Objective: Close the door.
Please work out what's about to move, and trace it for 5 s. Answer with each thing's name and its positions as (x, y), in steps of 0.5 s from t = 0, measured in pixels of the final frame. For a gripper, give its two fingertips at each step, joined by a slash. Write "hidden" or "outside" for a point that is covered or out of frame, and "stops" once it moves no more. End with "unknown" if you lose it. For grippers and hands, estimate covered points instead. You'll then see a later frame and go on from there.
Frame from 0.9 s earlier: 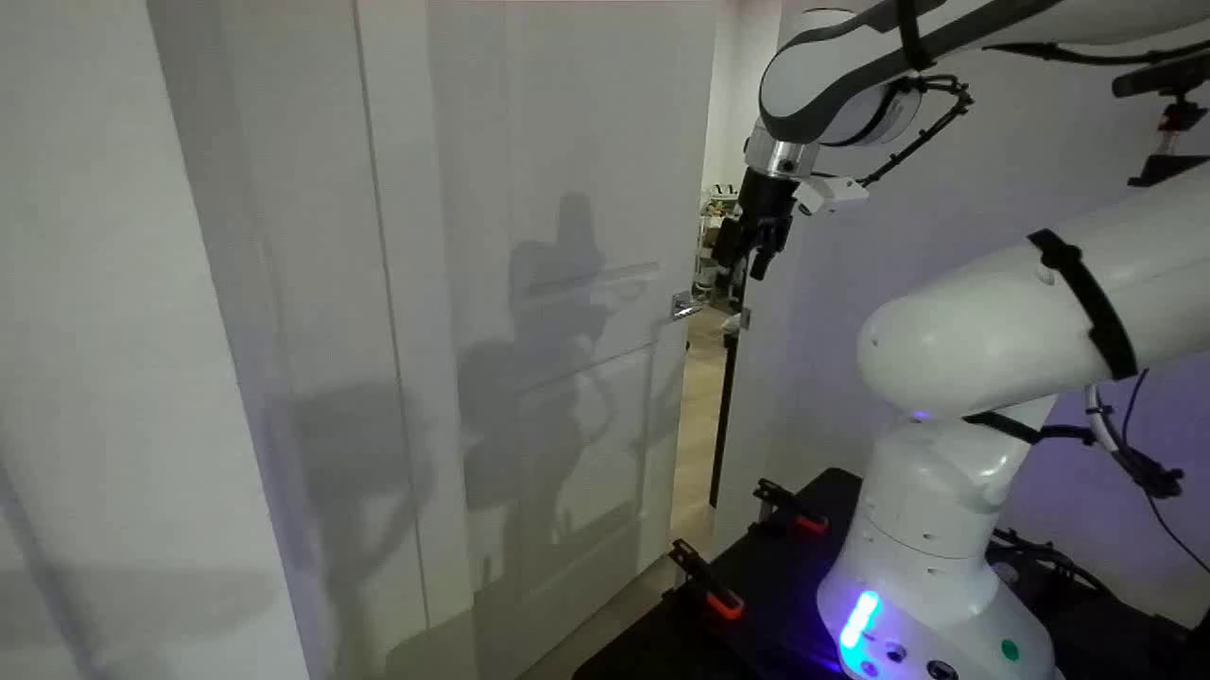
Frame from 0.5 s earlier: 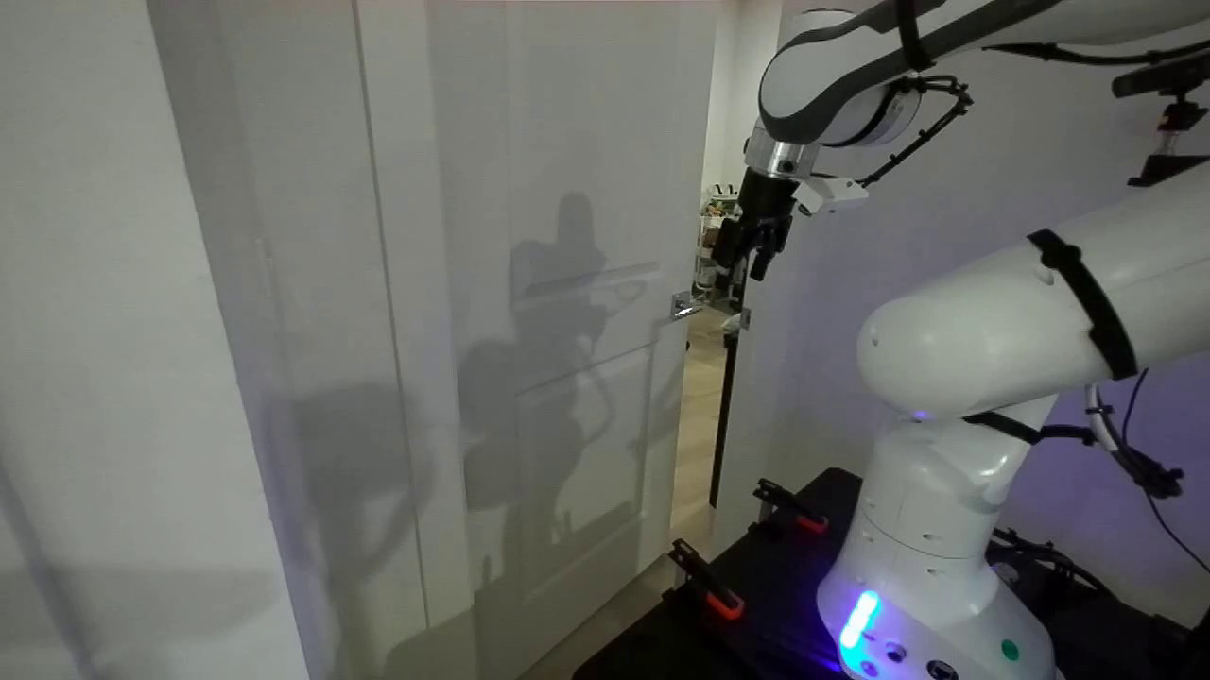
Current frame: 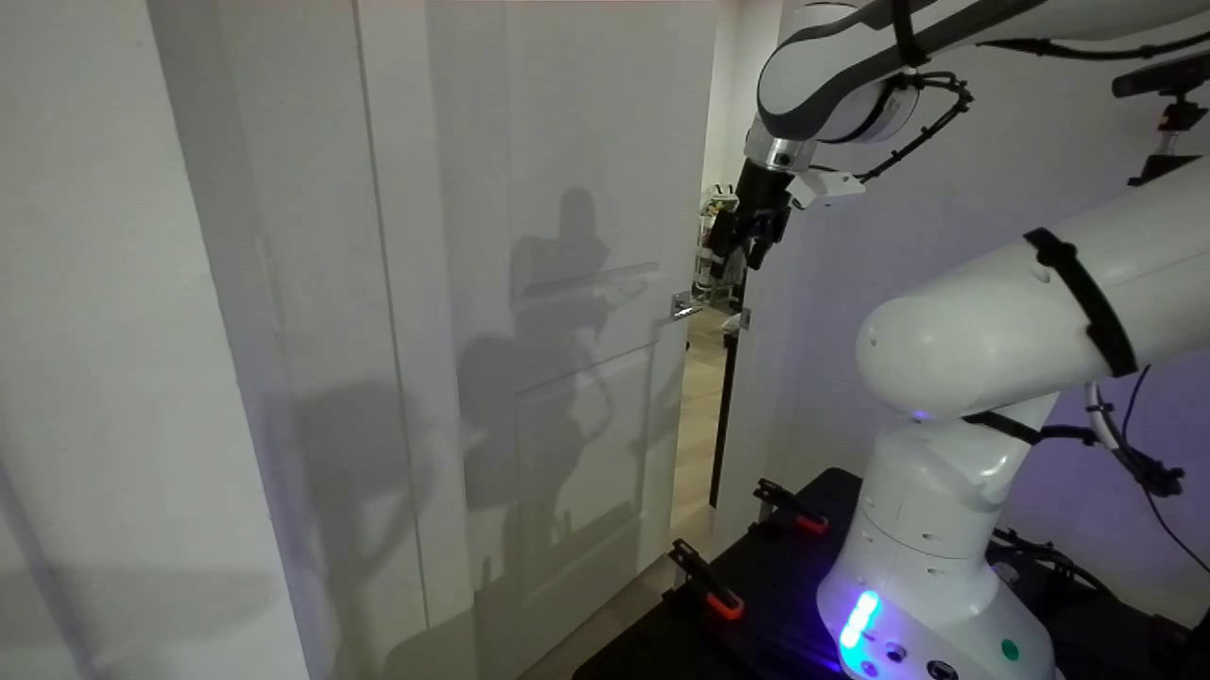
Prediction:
gripper: (748, 267)/(715, 276) (734, 256)/(696, 262) (714, 266)/(675, 271) (702, 283)/(664, 285) (694, 289)/(658, 289) (694, 301)/(660, 299) (692, 306)/(660, 302) (693, 311)/(662, 305) (696, 321)/(665, 316) (688, 325)/(672, 322) (685, 327)/(685, 327)

